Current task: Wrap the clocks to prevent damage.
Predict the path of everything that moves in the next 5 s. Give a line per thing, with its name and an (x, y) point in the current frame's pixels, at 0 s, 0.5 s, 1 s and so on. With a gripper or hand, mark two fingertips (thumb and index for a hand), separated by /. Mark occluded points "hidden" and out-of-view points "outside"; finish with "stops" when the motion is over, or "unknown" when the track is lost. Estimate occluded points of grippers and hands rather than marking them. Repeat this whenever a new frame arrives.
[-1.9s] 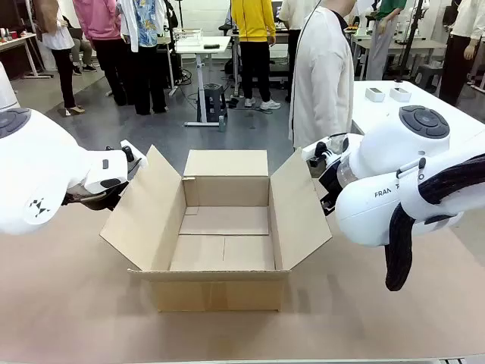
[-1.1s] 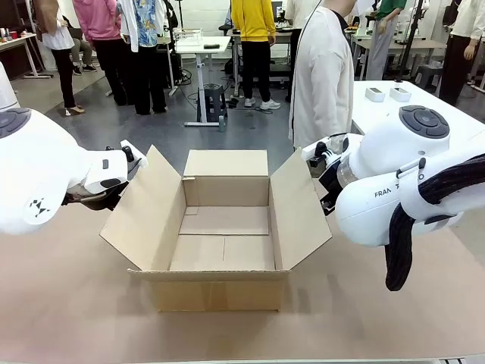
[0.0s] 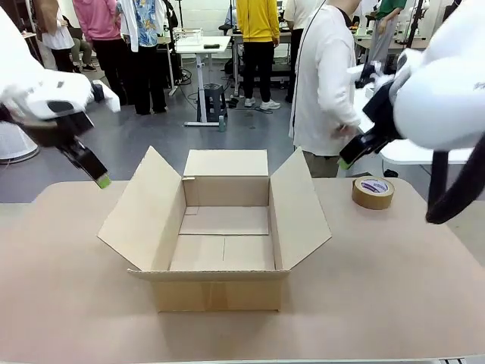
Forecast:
white rectangular clock: (374, 94) hidden hidden (374, 94) hidden hidden hidden (406, 116) (406, 116) (406, 116) hidden
clear bubble wrap: hidden (408, 121) (408, 121) (408, 121) (408, 121) (408, 121) (412, 117) (417, 112) (409, 116) (403, 120) (405, 118)
hand on the left: (353, 132)/(349, 138) outside outside (427, 102)/(433, 105) (436, 114)/(440, 117) (455, 127)/(459, 130) (468, 120)/(472, 124) (480, 113)/(483, 118) (434, 129)/(436, 134) (400, 141)/(401, 146) (418, 133)/(420, 138)
hand on the right: outside outside outside outside outside outside outside (424, 78)/(427, 83) (392, 88)/(392, 95) (369, 96)/(368, 104) (383, 97)/(383, 104)
robot's left gripper: (107, 185)/(85, 167) (88, 149)/(66, 125) (92, 154)/(78, 127) (40, 103)/(62, 83) (12, 96)/(30, 86) outside/(18, 98) (10, 112)/(14, 109) (7, 112)/(12, 109) (10, 109)/(10, 109) (43, 108)/(43, 108) (105, 142)/(105, 142)
robot's right gripper: (372, 151)/(342, 165) (385, 121)/(352, 145) (387, 121)/(359, 145) (411, 82)/(407, 104) (431, 87)/(425, 101) (436, 89)/(430, 105) (428, 101)/(426, 105) (426, 105)/(425, 108) (426, 108)/(426, 108) (389, 117)/(389, 117) (314, 158)/(314, 158)

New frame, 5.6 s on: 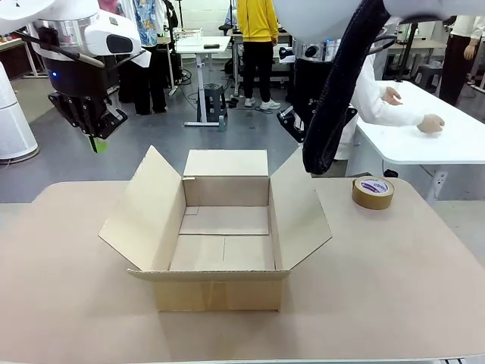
hand on the left: (440, 124)/(443, 129) (433, 118)/(437, 122) (427, 113)/(432, 116) (421, 108)/(428, 111) outside (418, 94)/(424, 98) (410, 98)/(418, 101) (407, 99)/(415, 104) stops
robot's left gripper: (100, 148)/(100, 148) (103, 151)/(103, 151) (124, 176)/(124, 176) (137, 200)/(136, 200) (136, 205)/(136, 205) (133, 222)/(133, 222) (138, 228)/(137, 228) stops
robot's right gripper: (311, 157)/(311, 157) (310, 165)/(310, 165) (303, 196)/(303, 196) (297, 209)/(297, 209) (321, 218)/(320, 218) (307, 237)/(307, 237) stops

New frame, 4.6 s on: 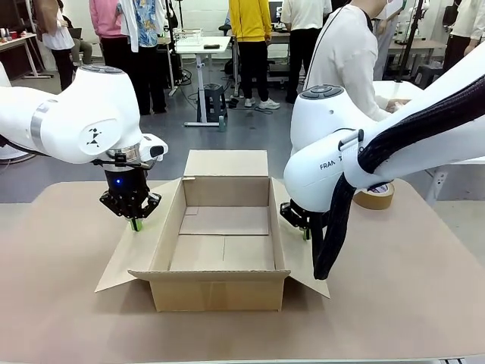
white rectangular clock: hidden hidden hidden hidden hidden hidden hidden (271, 102) (263, 101) (247, 112) (227, 176)
white rectangular clock: hidden hidden hidden hidden hidden hidden hidden (267, 124) (260, 119) (247, 125) (227, 183)
clear bubble wrap: (399, 111) (399, 111) (399, 111) (399, 111) hidden hidden hidden (269, 111) (261, 110) (247, 120) (227, 181)
hand on the left: (404, 101)/(411, 104) (404, 101)/(411, 104) (404, 101)/(411, 104) (402, 101)/(408, 104) (394, 101)/(406, 105) outside (299, 112)/(305, 118) (273, 109)/(278, 116) (245, 109)/(258, 118) (228, 121)/(244, 133) (214, 159)/(192, 184)
hand on the right: outside outside outside outside (381, 99)/(392, 101) outside outside (284, 121)/(281, 127) (281, 117)/(273, 125) (271, 119)/(262, 132) (247, 152)/(262, 179)

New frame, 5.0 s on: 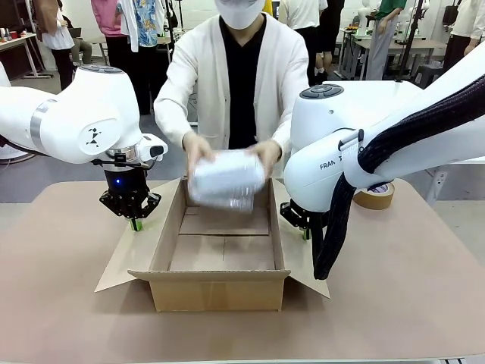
white rectangular clock: (227, 176) (222, 239) stops
white rectangular clock: (227, 183) (223, 217) stops
clear bubble wrap: (227, 181) (223, 234) stops
hand on the left: (214, 159)/(192, 184) (210, 221)/(191, 236) (194, 151)/(192, 165) (182, 180)/(180, 191) (182, 180)/(180, 191) outside outside (191, 160)/(191, 170) (190, 152)/(194, 158) (208, 172)/(203, 175) (198, 205)/(186, 212)
hand on the right: (247, 152)/(262, 179) (240, 218)/(259, 237) (261, 146)/(263, 160) (274, 180)/(277, 190) (274, 180)/(277, 190) outside outside outside (264, 157)/(262, 164) (242, 171)/(245, 173) (236, 176)/(241, 179)
robot's left gripper: (138, 228)/(138, 228) (138, 228)/(138, 228) (138, 228)/(138, 228) (138, 228)/(138, 228) (137, 186)/(137, 186) (63, 161)/(63, 161) (43, 178)/(43, 178) (45, 191)/(45, 191) (44, 188)/(44, 188) stops
robot's right gripper: (306, 236)/(306, 236) (306, 236)/(306, 236) (306, 236)/(306, 236) (306, 236)/(306, 236) (316, 200)/(316, 201) (390, 170)/(390, 170) (412, 202)/(411, 203) stops

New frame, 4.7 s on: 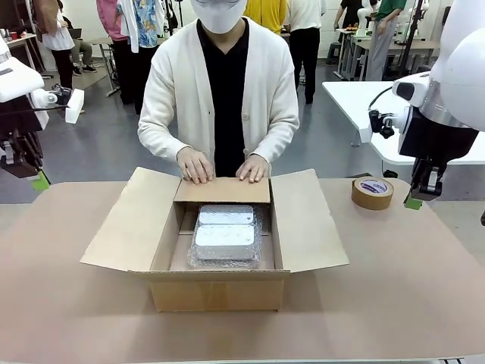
hand on the left: (211, 179)/(205, 182) (189, 223)/(173, 231) (177, 229)/(152, 246) (214, 207)/(189, 231) (210, 209)/(188, 229) (207, 211)/(186, 228) (205, 183)/(193, 197) (191, 159)/(190, 168) (180, 177)/(178, 188) (180, 177)/(178, 188) (185, 178)/(183, 188)
hand on the right: (236, 175)/(242, 179) (236, 176)/(241, 179) (236, 176)/(242, 179) (236, 176)/(241, 180) (252, 164)/(255, 167) (254, 172)/(259, 183) (236, 202)/(251, 224) (227, 213)/(251, 235) (229, 216)/(251, 235) stops
robot's left gripper: (44, 188)/(44, 188) (44, 188)/(44, 188) (44, 188)/(44, 188) (44, 188)/(44, 188) (44, 188)/(44, 188) (44, 188)/(44, 188) (44, 188)/(44, 188) (44, 188)/(44, 188) (51, 186)/(51, 186) (79, 194)/(79, 194) (63, 210)/(63, 210)

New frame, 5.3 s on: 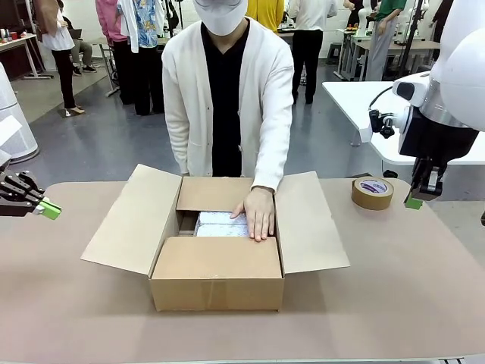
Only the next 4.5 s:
brown cardboard box: (217, 239) (217, 239) (217, 239) (217, 239) (217, 239) (217, 239) (227, 238) (239, 241) stops
hand on the right: (231, 218)/(252, 237) (231, 218)/(252, 238) (231, 219)/(252, 238) (231, 220)/(252, 238) (231, 220)/(252, 238) (231, 221)/(252, 238) (236, 223)/(252, 238) (241, 226)/(252, 238) (241, 224)/(251, 237) (241, 180)/(247, 190)
robot's left gripper: (58, 216)/(58, 216) (59, 216)/(59, 216) (82, 220)/(82, 220) (96, 227)/(96, 227) (114, 235)/(114, 235) (127, 224)/(127, 224) (148, 208)/(148, 208) (181, 220)/(181, 220) stops

